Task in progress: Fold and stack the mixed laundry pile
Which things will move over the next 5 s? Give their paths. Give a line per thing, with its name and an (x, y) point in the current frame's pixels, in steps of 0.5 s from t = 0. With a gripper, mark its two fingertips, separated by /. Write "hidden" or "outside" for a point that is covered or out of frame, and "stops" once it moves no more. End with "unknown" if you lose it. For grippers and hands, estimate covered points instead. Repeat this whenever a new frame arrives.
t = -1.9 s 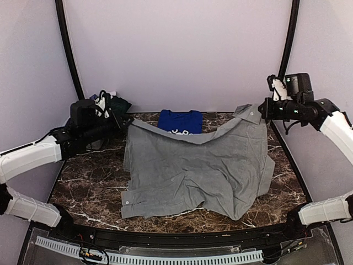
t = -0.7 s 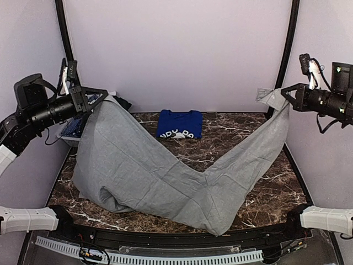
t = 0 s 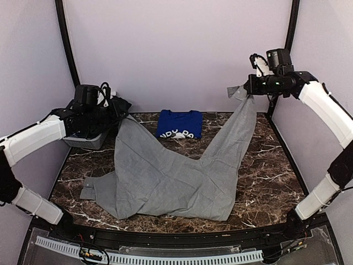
grey long-sleeved shirt: (177, 174) (164, 183) (163, 184) (162, 185) (161, 185) (161, 185) (161, 185) (161, 185) (162, 184) (169, 170) (183, 140)
robot's left gripper: (128, 114)/(128, 114) (131, 122)/(132, 121) (129, 121)/(130, 121) (130, 123)/(130, 123) (130, 123)/(130, 123) (129, 124)/(129, 124) (129, 124)/(129, 124) (129, 124)/(130, 124) (130, 124)/(130, 124) (130, 114)/(130, 114) (134, 78)/(134, 78)
robot's right gripper: (244, 86)/(244, 86) (185, 159)/(191, 156) (210, 150)/(221, 147) (169, 185)/(185, 172) (128, 207)/(140, 184) (187, 173)/(203, 163) (225, 163)/(236, 163) (219, 175)/(229, 174) (220, 179)/(221, 179) (230, 134)/(230, 134) (245, 87)/(245, 86)

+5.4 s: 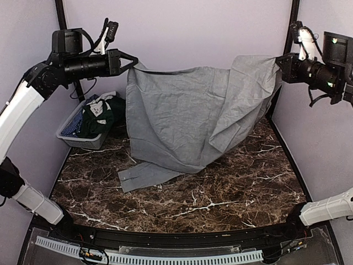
grey long-sleeved shirt: (192, 118) (210, 130) (215, 146) (195, 155) (186, 156) stops
robot's left gripper: (138, 61)/(138, 61) (132, 53)/(132, 53) (138, 75)/(139, 75) (137, 105)/(142, 103) (128, 110)/(141, 107) (130, 159)/(141, 159) (114, 183)/(124, 179) (115, 193)/(123, 190) (122, 193)/(123, 192) (117, 188)/(122, 186) (117, 191)/(125, 189)
robot's right gripper: (276, 59)/(276, 59) (322, 39)/(322, 39) (272, 60)/(272, 60) (219, 88)/(231, 86) (232, 99)/(250, 99) (230, 165)/(245, 164) (242, 185)/(259, 188) (244, 193)/(259, 195) (248, 192)/(251, 193) (253, 183)/(254, 183) (253, 183)/(253, 183)

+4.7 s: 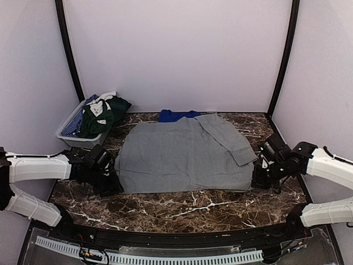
robot's left gripper: (115, 193)/(123, 190) (122, 190)/(123, 189) (121, 180)/(121, 180) (126, 154)/(126, 154) (121, 149)/(131, 145) (155, 173)/(161, 175) (184, 175)/(188, 184) (186, 178)/(189, 188) (188, 183)/(188, 183) (210, 207)/(210, 208) (238, 158)/(238, 158)
robot's right gripper: (253, 185)/(253, 185) (253, 182)/(254, 182) (259, 175)/(260, 175) (251, 152)/(251, 152) (238, 140)/(252, 144) (230, 159)/(241, 160) (236, 154)/(247, 158) (237, 153)/(248, 156) (239, 151)/(249, 155) (250, 136)/(261, 141) (252, 133)/(264, 138)

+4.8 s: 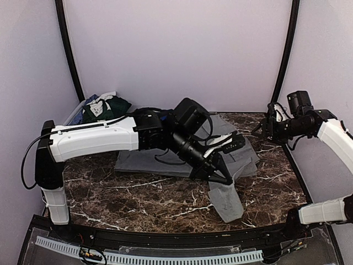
grey long-sleeved shirt: (191, 152) (188, 150) (186, 149) (186, 149) (186, 149) (186, 149) (186, 149) (185, 150) (184, 153) stops
robot's left gripper: (231, 183)/(231, 184) (209, 111)/(209, 111) (170, 100)/(181, 95) (128, 147)/(141, 146) (111, 160)/(126, 159) (117, 163)/(128, 161) (119, 170)/(121, 170) (113, 175)/(113, 175) (103, 183)/(114, 182) (127, 141)/(140, 140) (139, 140)/(152, 139)
robot's right gripper: (252, 133)/(263, 138) (252, 133)/(263, 138) (249, 148)/(259, 153) (248, 159)/(259, 163) (247, 164)/(257, 167) (247, 166)/(256, 169) (250, 170)/(252, 171) (254, 168)/(255, 168) (252, 169)/(261, 173) (239, 139)/(248, 142) (204, 138)/(212, 139)

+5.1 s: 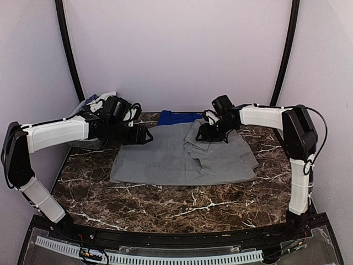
robot's left gripper: (140, 140)/(153, 139) (141, 142)/(153, 140) (140, 145)/(153, 144) (140, 146)/(153, 145) (139, 145)/(154, 144) (140, 142)/(154, 141) (151, 134)/(164, 133) (165, 114)/(165, 114) (164, 102)/(165, 102) (147, 122)/(154, 123) (144, 125)/(154, 125)
robot's right gripper: (196, 140)/(206, 140) (182, 142)/(201, 137) (191, 144)/(204, 140) (204, 132)/(204, 132) (197, 108)/(197, 108) (171, 110)/(172, 110) (164, 105)/(164, 106) (167, 104)/(167, 105) (174, 99)/(174, 100) (169, 117)/(169, 117) (182, 101)/(191, 103)

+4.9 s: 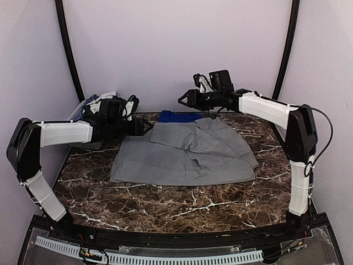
robot's left gripper: (143, 127)/(152, 127) (144, 127)/(154, 127) (139, 129)/(149, 128) (136, 126)/(146, 125) (136, 128)/(146, 127) (135, 129)/(145, 128) (127, 141)/(137, 138) (130, 155)/(138, 151) (142, 151)/(149, 148) (149, 158)/(154, 157) (153, 151)/(154, 150)
robot's right gripper: (179, 102)/(187, 105) (186, 127)/(196, 125) (188, 126)/(189, 126) (187, 130)/(194, 128) (189, 124)/(196, 122) (189, 132)/(189, 132) (175, 153)/(175, 153) (183, 173)/(183, 173) (182, 171)/(182, 171) (181, 172)/(182, 171) (182, 170)/(185, 166)

